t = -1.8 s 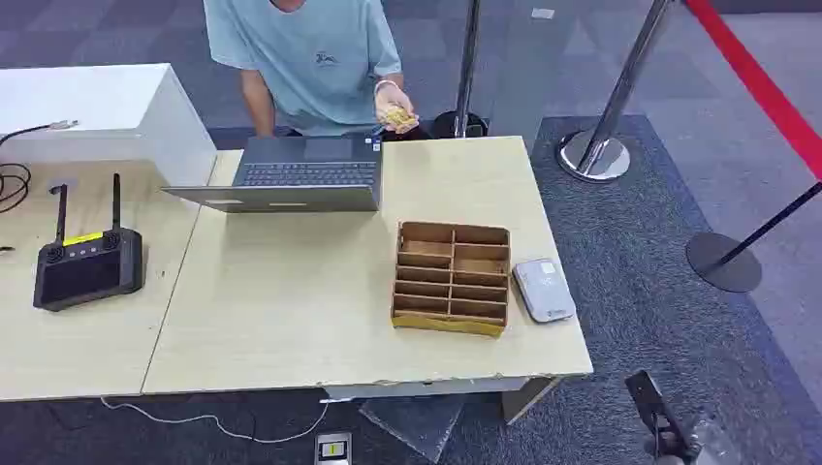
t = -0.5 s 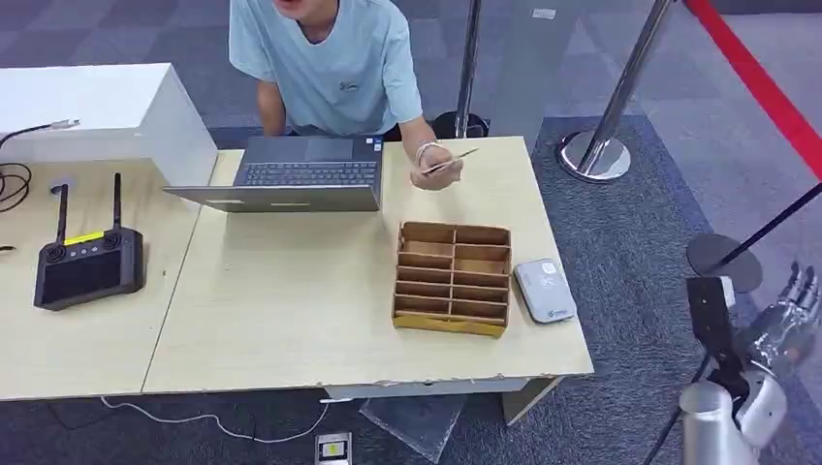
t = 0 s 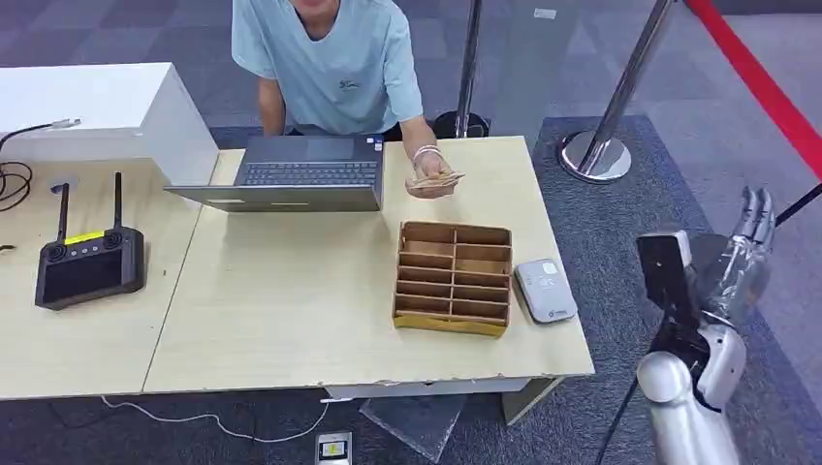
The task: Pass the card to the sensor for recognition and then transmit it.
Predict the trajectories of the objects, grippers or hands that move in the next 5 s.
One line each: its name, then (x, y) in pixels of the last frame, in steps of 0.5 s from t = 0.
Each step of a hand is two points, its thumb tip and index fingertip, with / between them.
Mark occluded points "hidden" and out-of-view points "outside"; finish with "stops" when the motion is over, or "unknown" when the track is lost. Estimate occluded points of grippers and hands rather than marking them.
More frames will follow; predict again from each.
yellow patterned card: (438, 180) (451, 179) (450, 180) (437, 188) (424, 194) (417, 202) (423, 208) (423, 214) (426, 193) (429, 164) (435, 186)
yellow patterned card: (433, 185) (443, 181) (442, 181) (433, 187) (419, 190) (411, 191) (416, 191) (417, 198) (423, 182) (429, 161) (436, 175)
robot hand: (688, 250)/(748, 189) (545, 212)/(613, 125) (474, 218)/(518, 131) (445, 241)/(472, 159) (425, 258)/(442, 184) (418, 265)/(436, 201) (421, 259)/(443, 194) (440, 235)/(440, 217) (439, 240)/(444, 207) (432, 253)/(450, 185) (430, 252)/(450, 177)
human hand on the right: (446, 175)/(452, 186) (451, 173)/(459, 185) (448, 173)/(459, 185) (429, 181)/(431, 193) (410, 184)/(414, 197) (405, 192)/(422, 201) (408, 198)/(429, 204) (416, 205)/(434, 210) (418, 191)/(432, 197) (420, 171)/(428, 178) (422, 184)/(436, 186)

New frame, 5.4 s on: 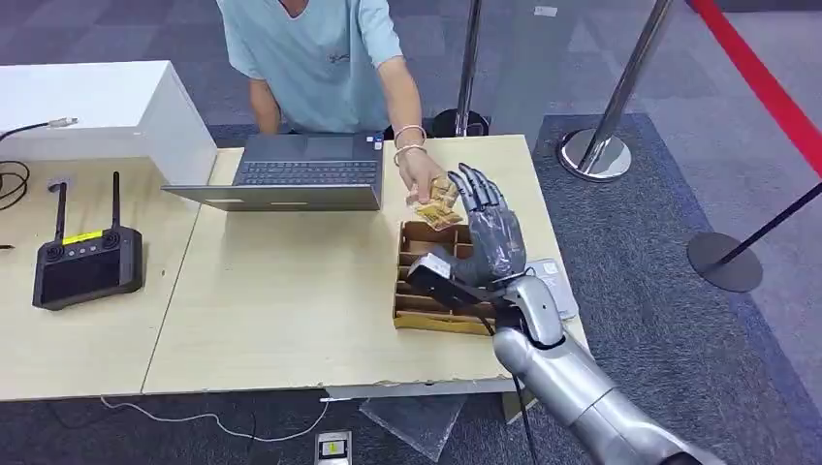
yellow patterned card: (439, 213) (444, 217) (452, 214) (460, 218) (511, 194) (559, 209) (607, 224) (600, 241) (580, 258) (560, 275) (555, 275)
yellow patterned card: (442, 194) (442, 202) (438, 195) (429, 163) (426, 158) stops
robot hand: (430, 248)/(450, 173) (435, 239)/(442, 183) (442, 221)/(437, 214) (453, 218)/(449, 209) (509, 194)/(505, 182) (557, 209)/(561, 198) (604, 223)/(618, 213) (598, 241)/(611, 230) (578, 260)/(588, 249) (559, 279)/(565, 267) (553, 279)/(560, 267)
human hand on the right: (424, 200)/(444, 197) (427, 209)/(445, 202) (432, 201)/(447, 197) (439, 157)/(434, 174) (434, 153)/(428, 170) (426, 155)/(425, 170) (418, 156)/(423, 170) stops

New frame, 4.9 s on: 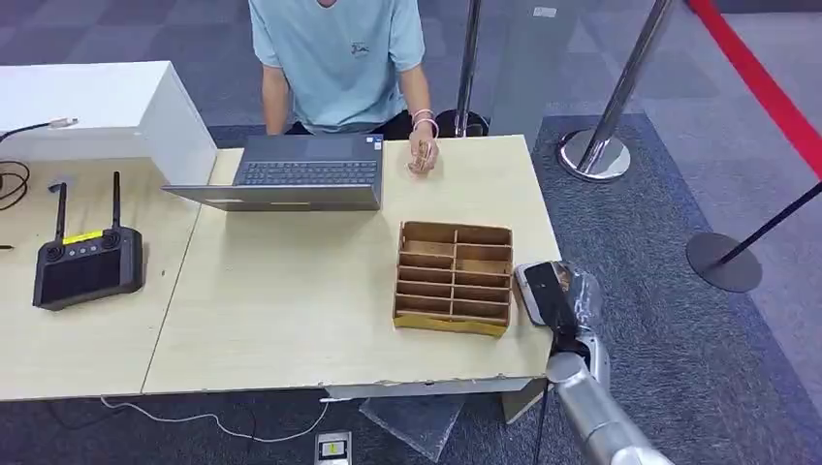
yellow patterned card: (556, 275) (552, 275) (543, 279) (591, 253) (611, 220) (554, 170) (476, 150) (442, 159) (448, 185) (440, 184) (427, 159)
yellow patterned card: (423, 155) (423, 157) (424, 157) (423, 155) (480, 179) hidden hidden hidden hidden hidden hidden
gray card reader: (545, 292) (545, 293) (545, 290) (556, 280) (559, 280) (559, 280) (565, 284) (558, 286) (547, 287) stops
robot hand: (554, 279)/(561, 267) (550, 279)/(556, 267) (534, 281)/(538, 270) (590, 254)/(602, 243) (611, 218)/(624, 206) (555, 166)/(564, 150) (471, 147)/(478, 131) (434, 156)/(438, 140) (441, 182)/(444, 169) (445, 193)/(451, 174) (447, 196)/(460, 162)
human hand on the right: (416, 157)/(421, 171) (416, 158)/(421, 172) (417, 158)/(423, 172) (416, 157)/(421, 171) (475, 188)/(498, 191) (506, 227)/(530, 225) (534, 252)/(556, 255) (544, 258)/(564, 265) (498, 227)/(518, 232) (430, 183)/(444, 188) (422, 155)/(432, 162)

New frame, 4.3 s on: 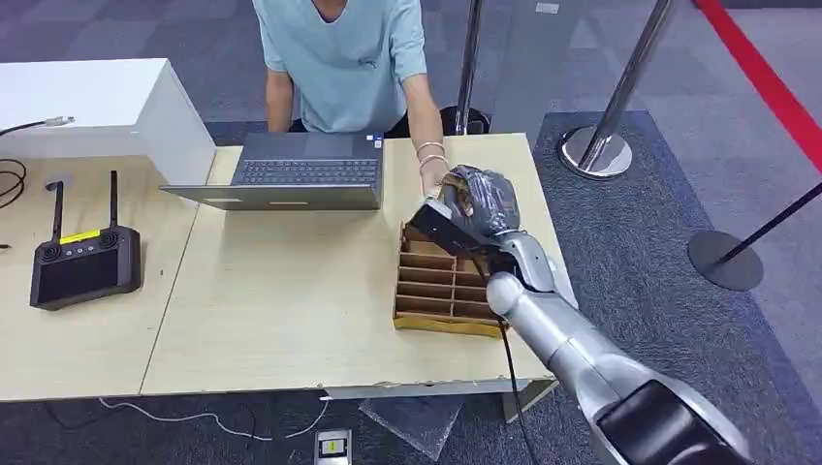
yellow patterned card: (446, 194) (432, 169) (418, 143) (405, 118) (385, 116) (365, 114) (343, 97) (318, 58) (392, 186) hidden hidden
yellow patterned card: hidden hidden hidden (408, 114) (389, 114) (370, 113) (370, 118) (400, 129) (408, 133) stops
robot hand: (444, 191)/(447, 179) (447, 195)/(456, 167) (449, 198)/(465, 155) (451, 202)/(474, 143) (463, 194)/(487, 136) (476, 187)/(500, 130) (478, 187)/(496, 141) (467, 198)/(468, 178) (448, 212)/(450, 189) (437, 226)/(439, 193) (431, 246)/(437, 219)
human hand on the right: (433, 194)/(448, 198) (425, 166)/(437, 173) (417, 138)/(425, 147) (410, 110)/(414, 122) (390, 110)/(392, 121) (371, 109)/(371, 119) (372, 113)/(372, 122) (401, 124)/(406, 133) (409, 128)/(415, 136) stops
human hand on the left: outside outside outside outside outside outside (337, 93)/(336, 98) (308, 57)/(310, 52) (395, 184)/(402, 190) (415, 242)/(412, 255) (419, 249)/(414, 265)

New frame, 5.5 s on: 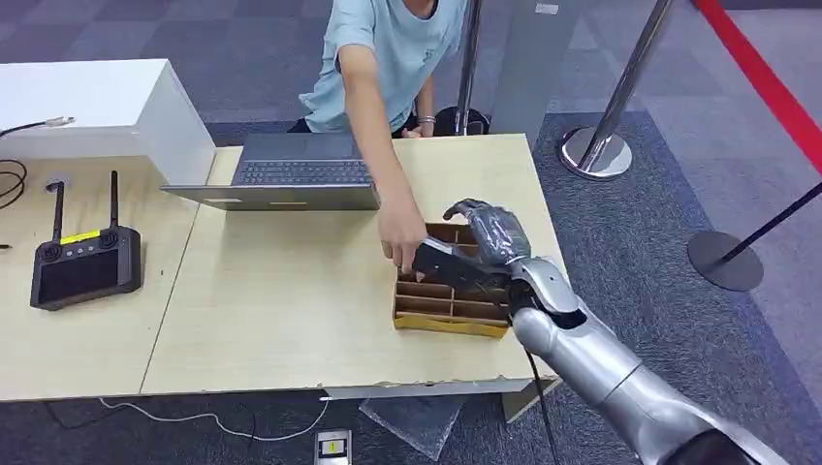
robot hand: (439, 244)/(444, 216) (455, 232)/(460, 200) (455, 254)/(458, 225) (442, 268)/(448, 237) (425, 282)/(424, 254) (419, 283)/(415, 253) (416, 280)/(410, 247) (405, 277)/(399, 244) (389, 279)/(387, 254) (405, 281)/(402, 250) (423, 280)/(419, 253)
human hand on the right: (412, 130)/(419, 136) (412, 130)/(417, 136) (408, 130)/(415, 136) (413, 126)/(410, 134) (440, 133)/(444, 138) (446, 135)/(453, 139) stops
human hand on the left: (419, 258)/(419, 277) (420, 259)/(420, 280) (363, 110)/(373, 119) (296, 117)/(293, 124) outside outside outside outside outside outside outside

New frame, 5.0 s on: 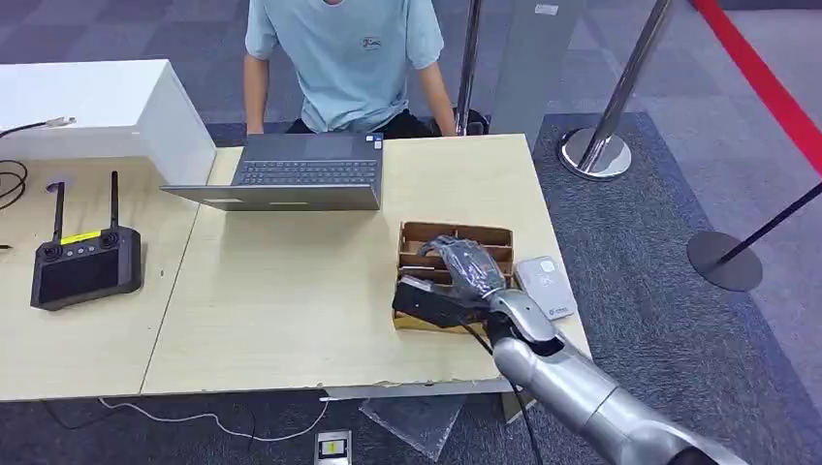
yellow patterned card: (423, 271) (421, 275) (424, 273) (418, 251) (414, 233) (416, 198) (420, 157) (409, 150) (403, 156) (416, 133) (403, 113)
robot hand: (423, 280)/(419, 253) (430, 276)/(426, 266) (430, 274)/(427, 264) (423, 253)/(421, 243) (419, 229)/(419, 218) (423, 193)/(423, 181) (428, 154)/(429, 142) (420, 148)/(421, 135) (410, 160)/(412, 133) (421, 166)/(434, 111) (485, 152)/(512, 80)
human hand on the right: (446, 135)/(453, 139) (446, 135)/(453, 139) (446, 137)/(453, 141) (446, 137)/(453, 141) (406, 91)/(397, 98) (402, 103)/(396, 111) (409, 131)/(412, 141) (407, 150)/(414, 161) (403, 154)/(407, 167) (415, 129)/(411, 144) (410, 110)/(404, 123)

